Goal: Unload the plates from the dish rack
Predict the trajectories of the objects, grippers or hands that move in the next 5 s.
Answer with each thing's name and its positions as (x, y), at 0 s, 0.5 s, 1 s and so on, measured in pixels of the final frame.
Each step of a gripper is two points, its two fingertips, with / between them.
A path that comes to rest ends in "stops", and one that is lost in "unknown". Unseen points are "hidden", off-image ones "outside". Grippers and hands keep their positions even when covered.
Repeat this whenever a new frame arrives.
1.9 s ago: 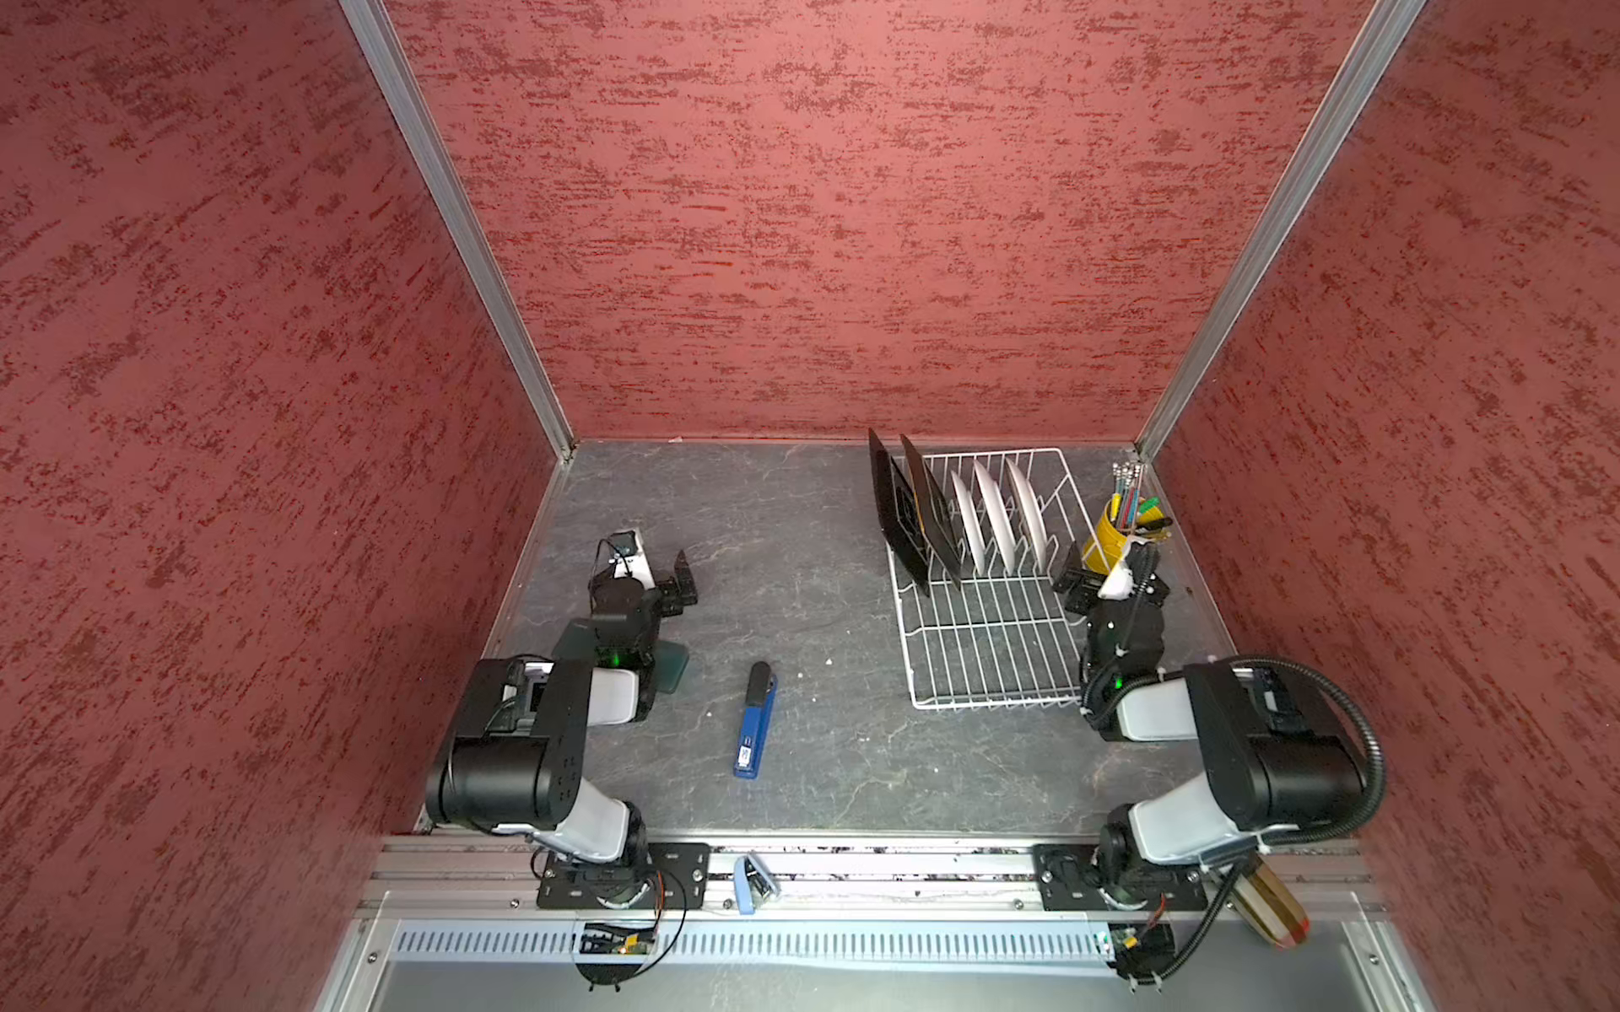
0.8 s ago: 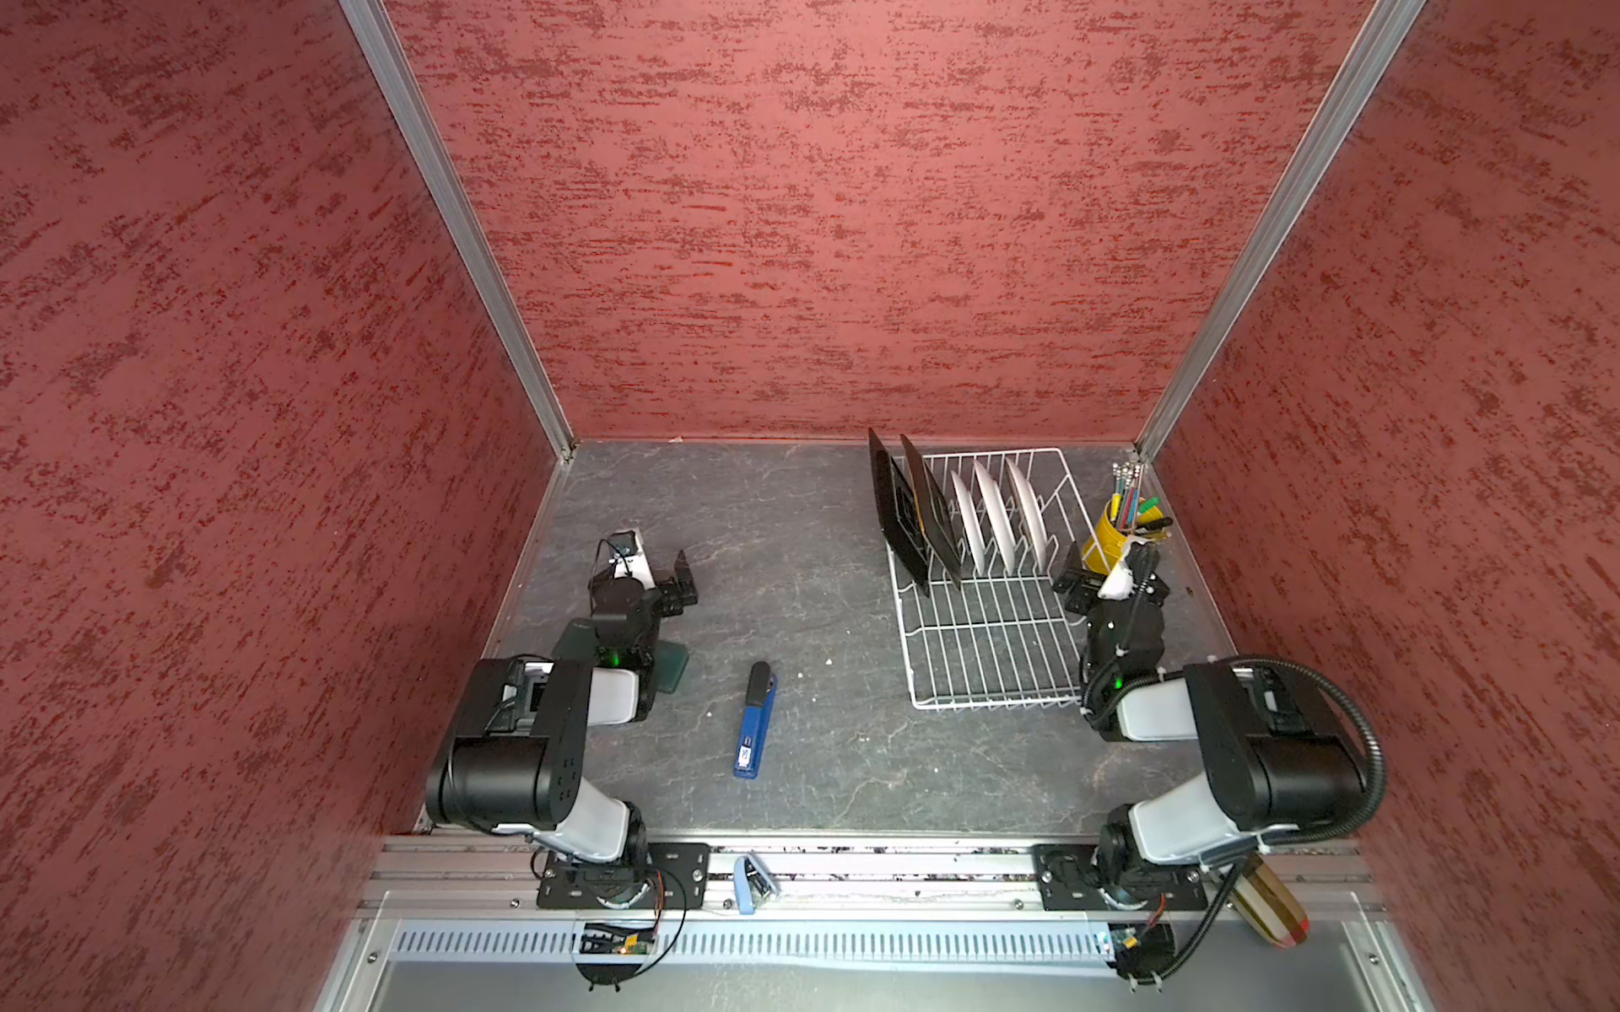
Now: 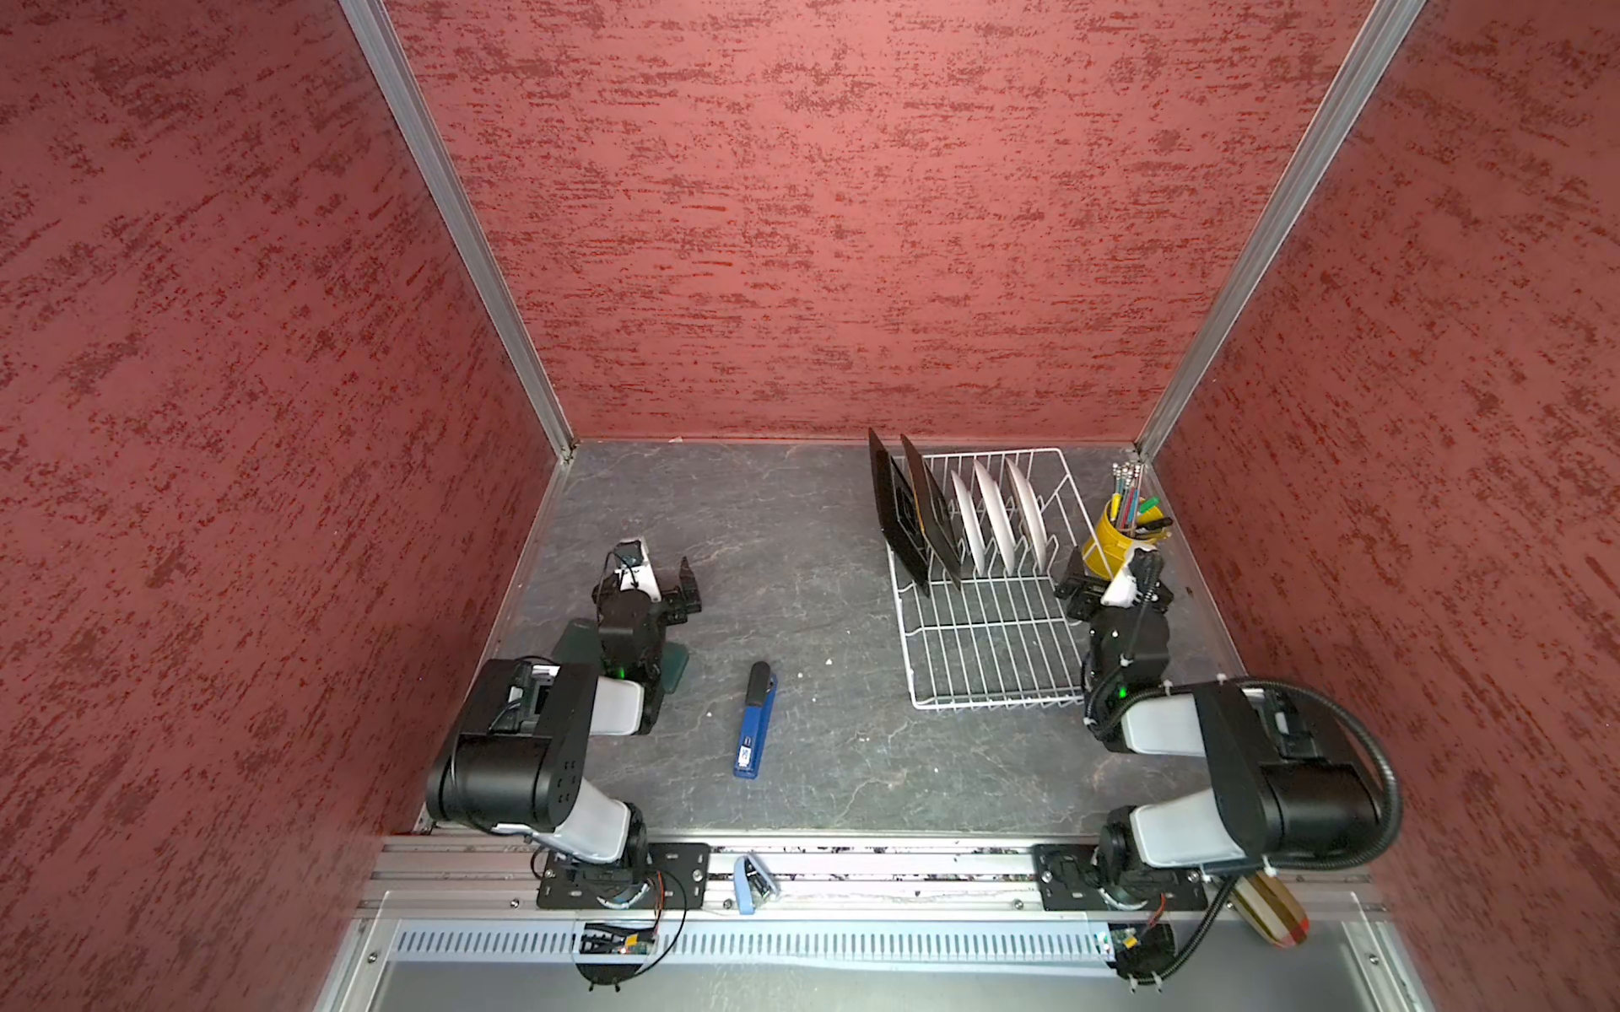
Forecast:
robot's left gripper: (624, 570)/(685, 561) (618, 547)/(682, 540) (642, 526)/(710, 522) (682, 550)/(746, 542) (709, 567)/(772, 562) (692, 533)/(757, 530) (688, 537)/(749, 527) (676, 523)/(734, 511) (685, 529)/(740, 515) (679, 531)/(732, 512) (690, 542)/(741, 522)
robot's right gripper: (1077, 549)/(1141, 566) (1100, 522)/(1168, 539) (1066, 502)/(1133, 519) (974, 517)/(1049, 519) (876, 492)/(947, 485) (857, 507)/(926, 497) (855, 505)/(923, 496) (857, 506)/(924, 498) (860, 510)/(916, 503) (857, 514)/(903, 506) (875, 501)/(908, 493)

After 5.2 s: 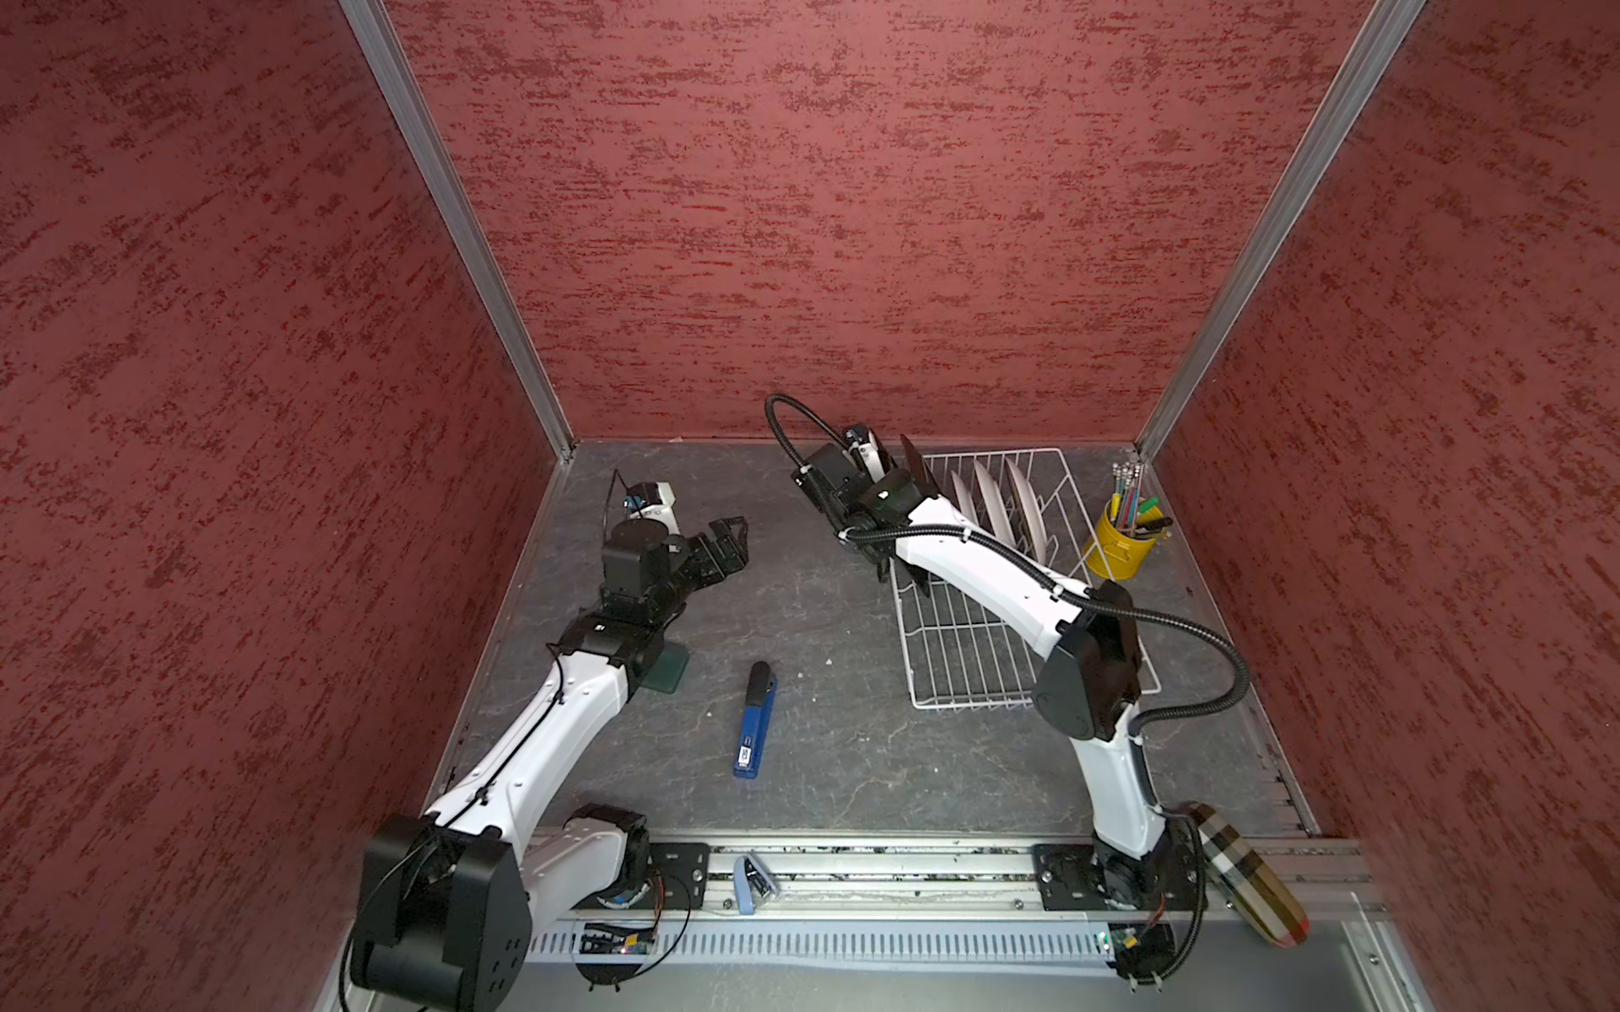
cream square floral plate: (896, 509) (896, 509) (896, 509) (896, 509) (896, 509) (895, 509) (894, 509) (894, 509) (891, 501) (880, 486) (867, 475)
robot's left gripper: (693, 542)/(744, 523) (698, 544)/(750, 525) (707, 542)/(759, 525) (712, 545)/(765, 529) (715, 538)/(767, 522) (718, 538)/(771, 522) (720, 537)/(773, 522) (724, 540)/(776, 526) stops

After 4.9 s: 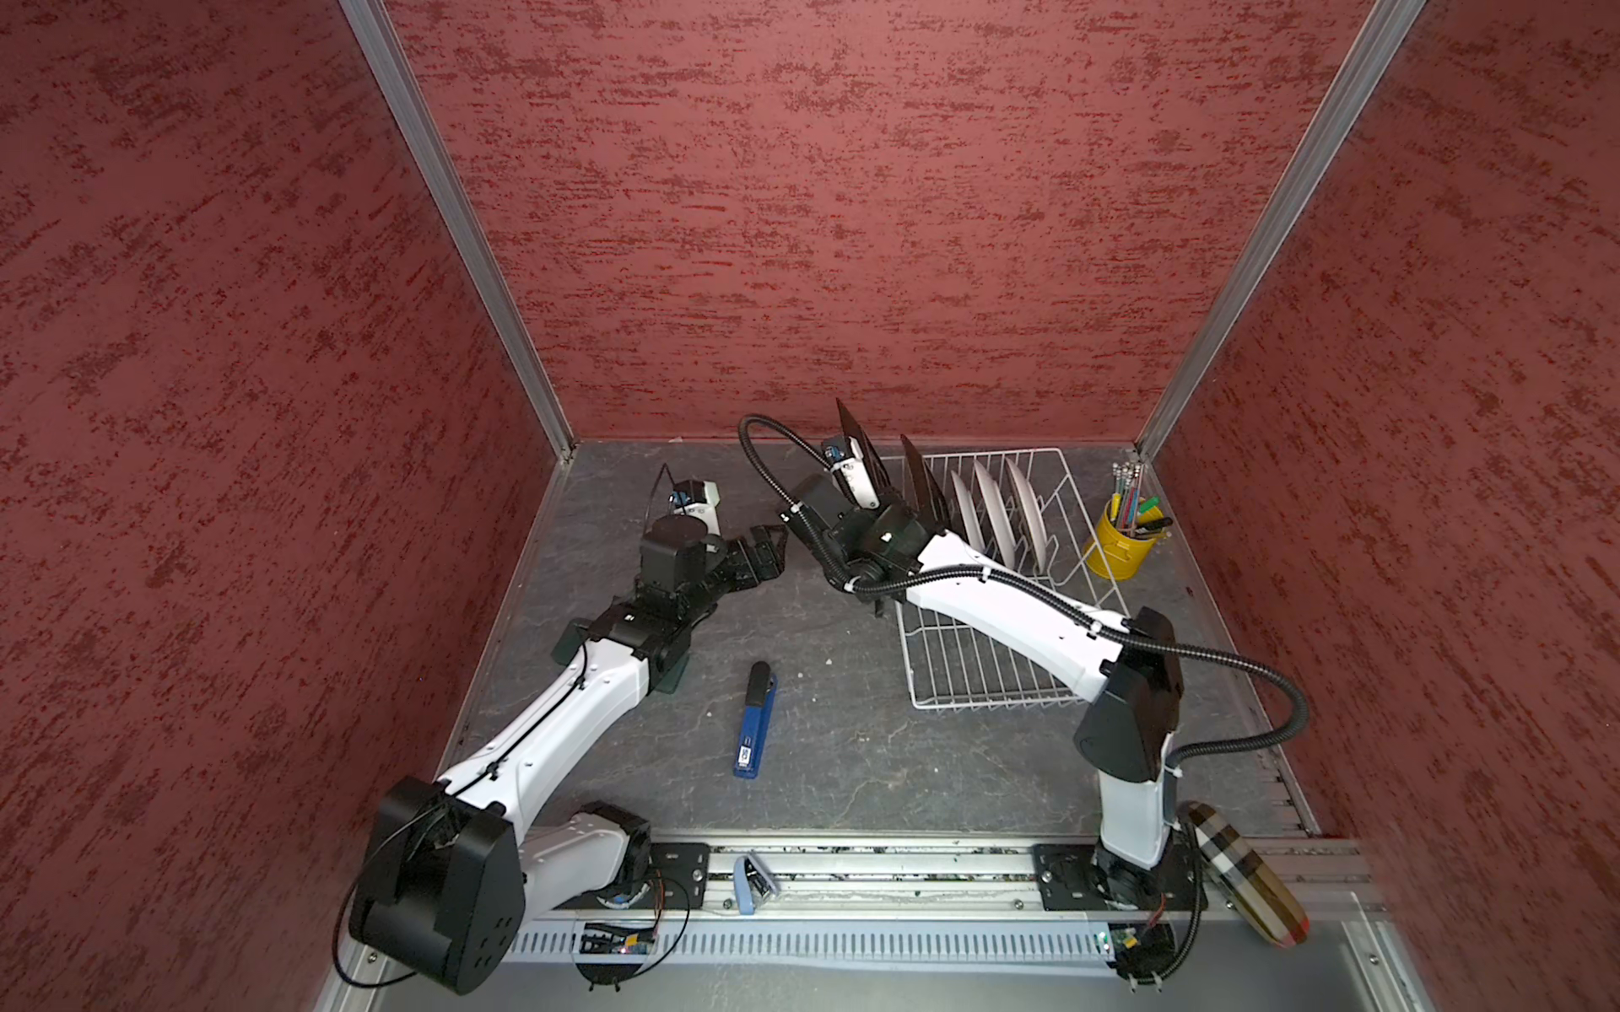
cream square floral plate: (871, 478) (856, 462) (876, 450) (873, 496) (855, 498) (849, 494) (849, 487) (845, 484) (843, 481) (838, 483) (828, 488)
robot's left gripper: (733, 544)/(785, 531) (738, 546)/(789, 531) (739, 553)/(782, 535) (748, 552)/(781, 534) (764, 536)/(789, 520) (776, 534)/(793, 518) (783, 512)/(793, 502) (787, 505)/(793, 499) (789, 496)/(789, 495) (786, 497)/(786, 496) (770, 501)/(770, 499)
robot's right gripper: (877, 497)/(885, 495) (866, 480)/(874, 477) (905, 466)/(914, 464) (917, 516)/(924, 516) (898, 514)/(901, 516) (896, 506)/(898, 508) (899, 504)/(901, 507) (896, 502)/(898, 505) (894, 498)/(897, 502) (892, 489)/(901, 502) (899, 476)/(910, 494)

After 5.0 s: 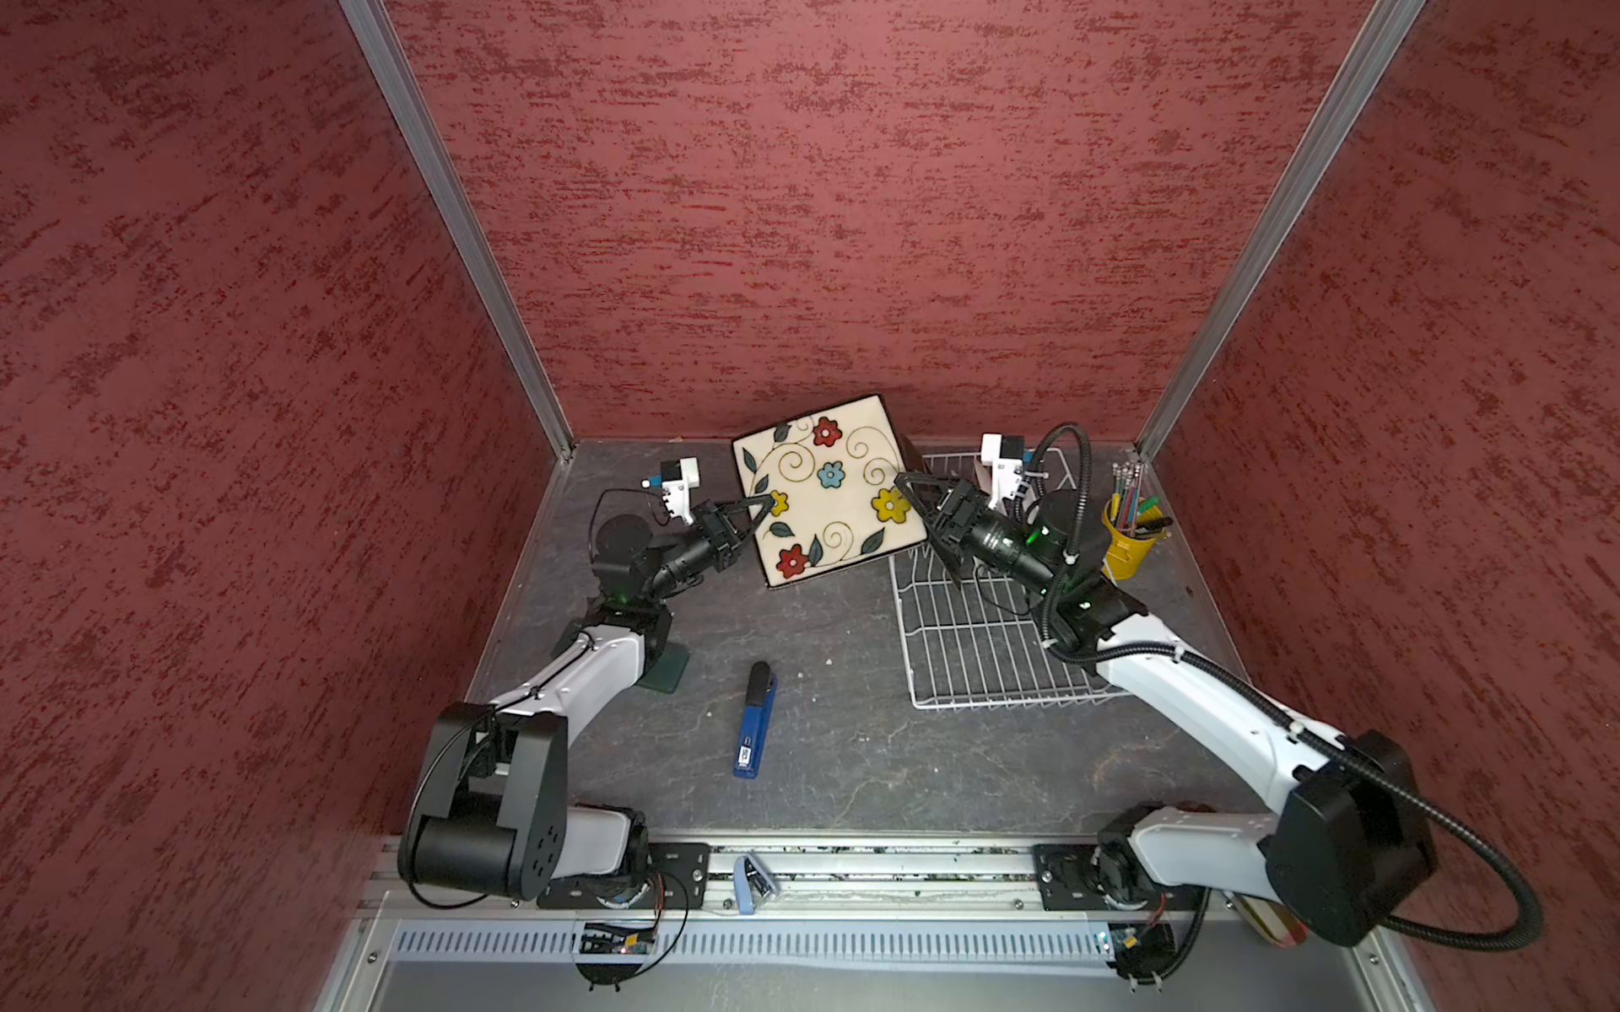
cream square floral plate: (828, 488) (800, 498) (769, 503) (742, 521) (734, 534) (727, 546) (718, 557) (712, 561) (711, 555) (718, 545) (725, 540)
robot's left gripper: (770, 501)/(770, 499) (743, 509)/(743, 508) (717, 521)/(717, 519) (695, 543)/(696, 541) (690, 576)/(690, 573) (695, 576)/(696, 574) (693, 587)/(694, 585) (689, 591)/(689, 588) (693, 588)/(693, 585) (707, 576)/(706, 569) (722, 576)/(719, 547)
robot's right gripper: (899, 477)/(910, 494) (913, 449)/(925, 467) (915, 455)/(930, 473) (926, 458)/(941, 476) (929, 471)/(945, 489) (939, 472)/(955, 490) (946, 472)/(962, 490) stops

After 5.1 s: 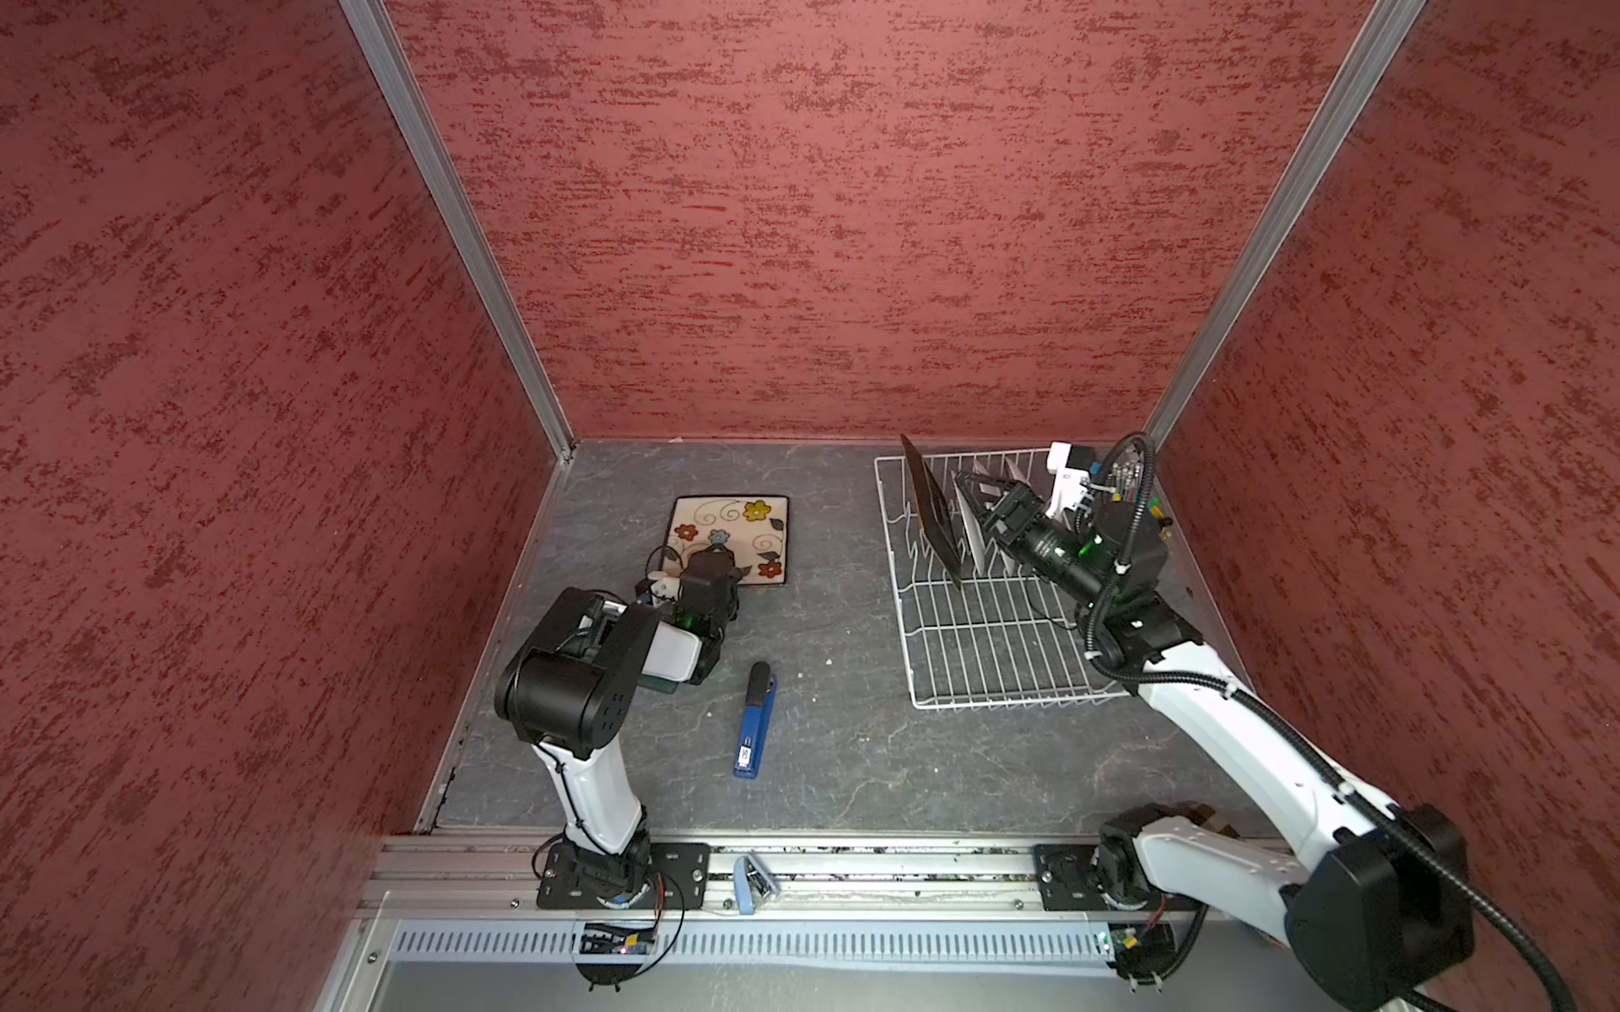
robot's right gripper: (959, 475)/(976, 495) (966, 478)/(983, 498) (969, 483)/(987, 504) (973, 489)/(994, 510) (996, 491)/(1032, 514) (988, 502)/(1042, 516) (917, 493)/(977, 495) (894, 503)/(953, 497) (915, 511)/(955, 505) (924, 521)/(946, 516) (937, 514)/(944, 513)

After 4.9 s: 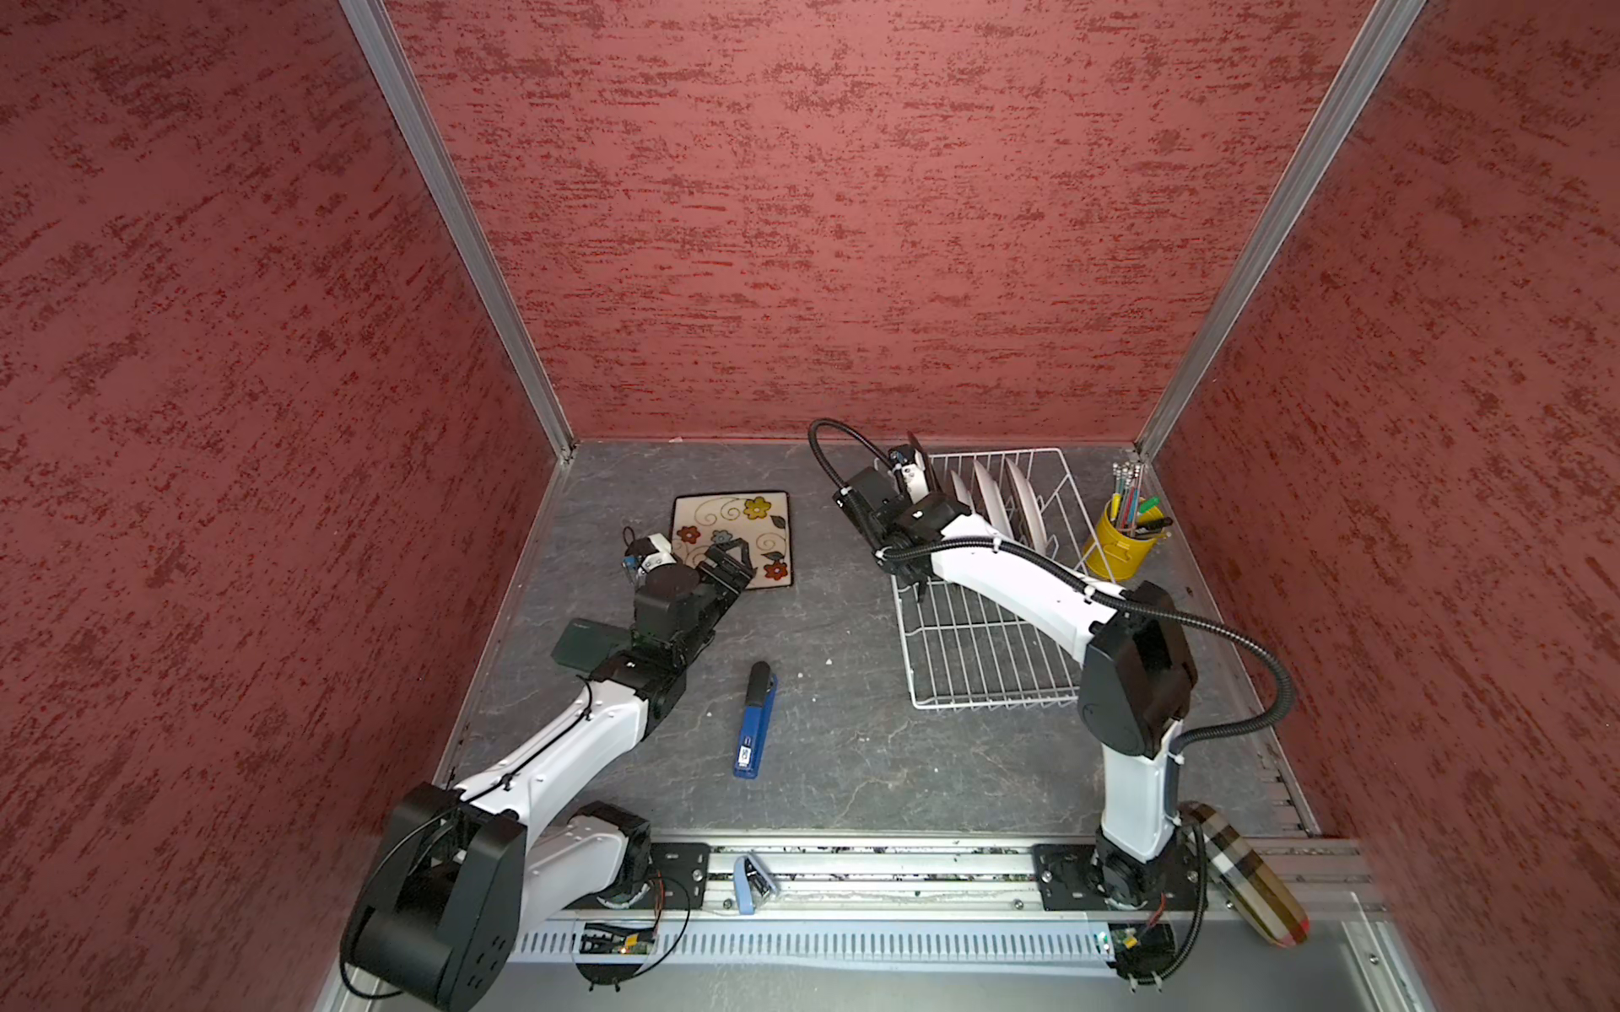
dark brown square plate: (934, 506) (937, 506) (937, 509) (937, 511) (939, 506) (934, 498) (939, 491) (899, 516) (861, 514) stops
robot's left gripper: (716, 579)/(744, 543) (717, 579)/(744, 544) (717, 579)/(744, 544) (718, 579)/(744, 544) (719, 579)/(746, 545) (719, 579)/(747, 545) (725, 574)/(750, 540) (728, 560)/(748, 527) (723, 555)/(739, 522) (734, 549)/(744, 516) (749, 546)/(756, 514)
robot's right gripper: (935, 517)/(943, 515) (938, 514)/(945, 512) (938, 515)/(945, 514) (940, 511)/(946, 509) (943, 493)/(950, 491) (940, 476)/(948, 474) (972, 462)/(981, 462) (940, 483)/(947, 483) (911, 479)/(916, 481) stops

